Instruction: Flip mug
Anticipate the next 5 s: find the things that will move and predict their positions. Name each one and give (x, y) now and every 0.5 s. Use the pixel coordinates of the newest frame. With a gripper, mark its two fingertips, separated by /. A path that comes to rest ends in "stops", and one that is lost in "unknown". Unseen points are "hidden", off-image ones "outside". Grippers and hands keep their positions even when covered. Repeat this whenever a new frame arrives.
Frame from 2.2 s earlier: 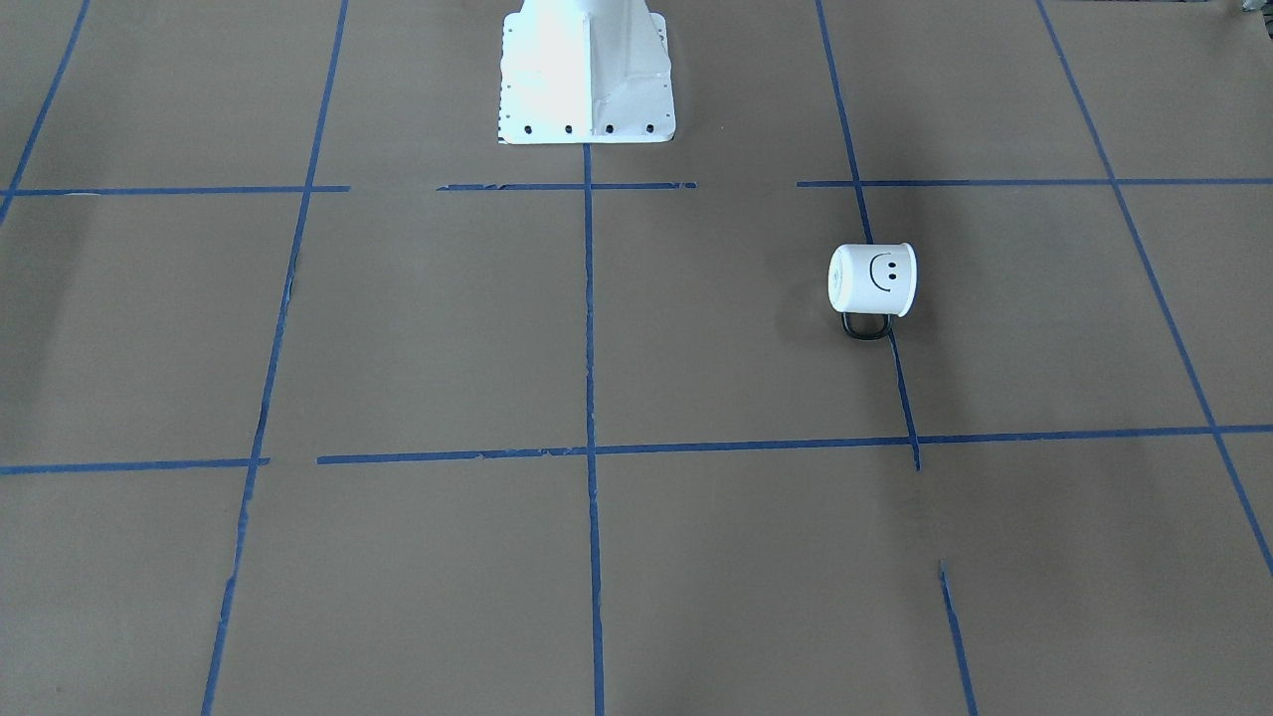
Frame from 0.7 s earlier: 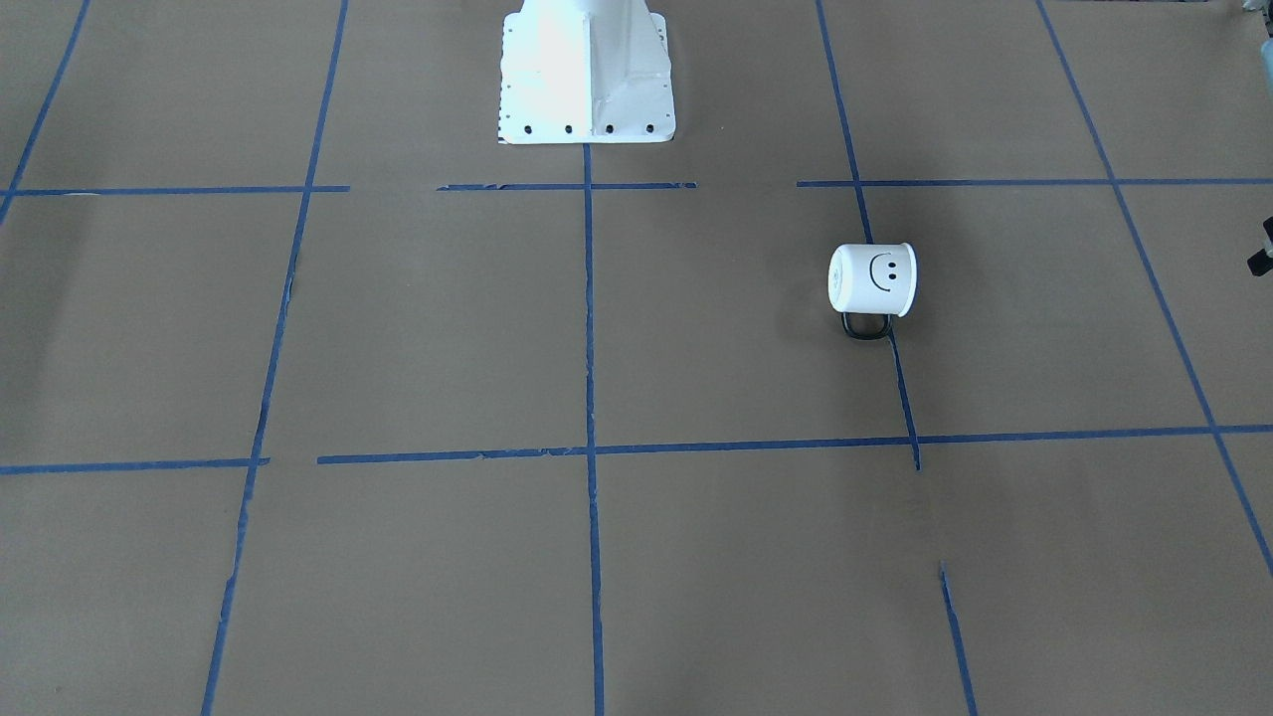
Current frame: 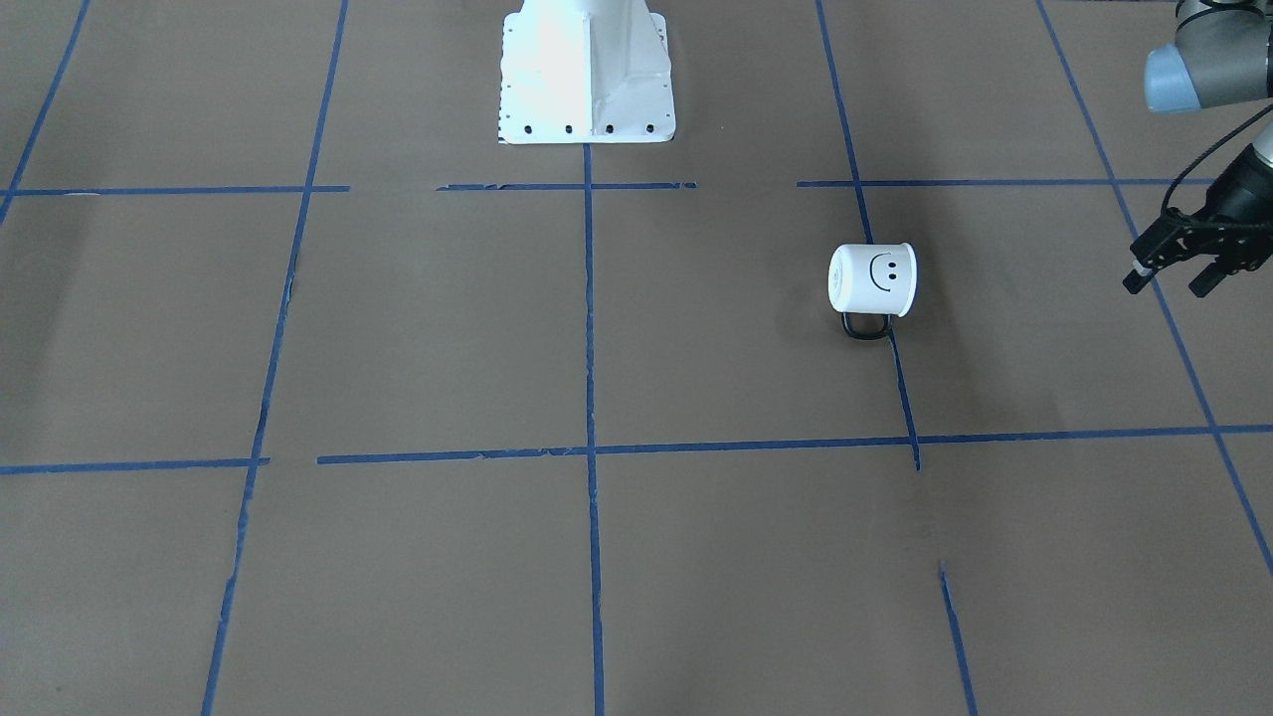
white smiley mug: (871, 282) (871, 282) (871, 282) (871, 282) (871, 282) (860, 275) (847, 267) (829, 261) (791, 262) (737, 269) (650, 287)
robot's left gripper: (1195, 293)/(1132, 289) (1114, 269)/(1061, 262) (1031, 240)/(992, 218) (993, 252)/(962, 219) (928, 287)/(899, 254) (890, 283)/(863, 251) (850, 257)/(840, 244) (804, 230)/(803, 227) (762, 233)/(759, 231) (680, 264)/(676, 264) (614, 277)/(610, 279)

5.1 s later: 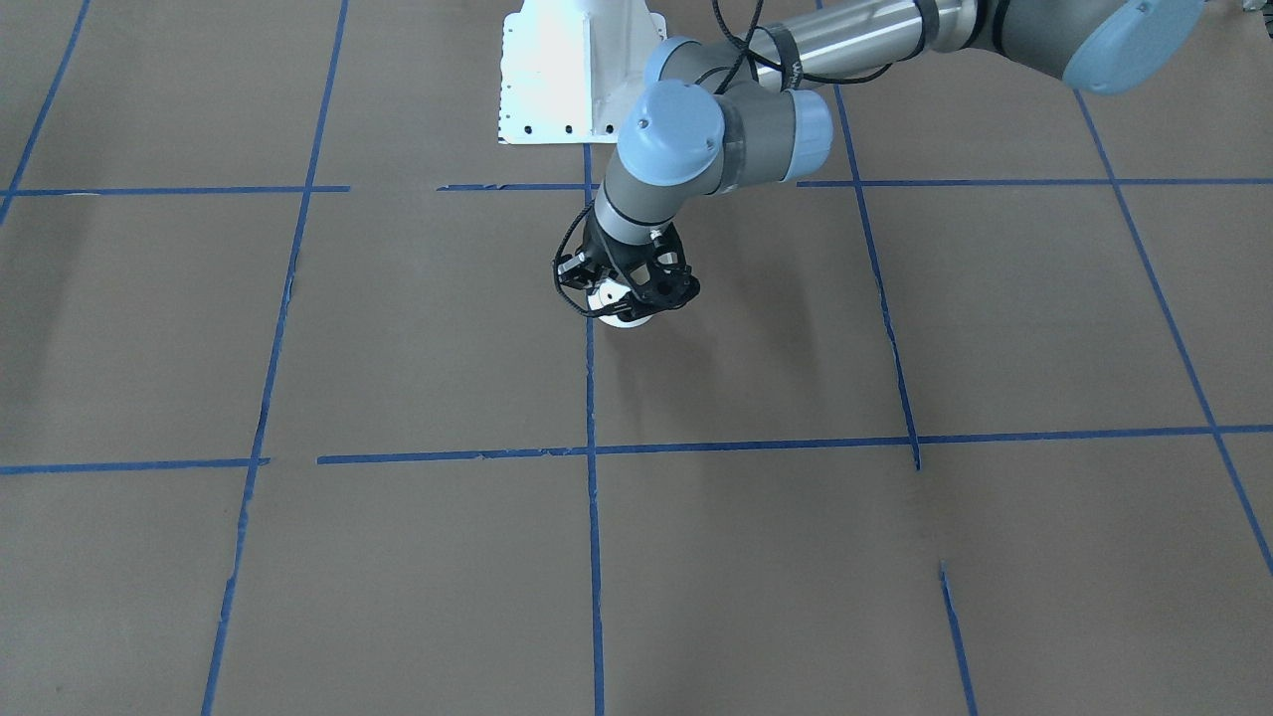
white smiley mug: (625, 292) (613, 277) (602, 262) (591, 247) stops
robot's left gripper: (596, 286)/(592, 287) (572, 275)/(567, 276) (559, 249)/(554, 250) (576, 232)/(523, 240) (650, 219)/(579, 221) (878, 288)/(803, 279) (1167, 307)/(1082, 293) outside outside outside outside

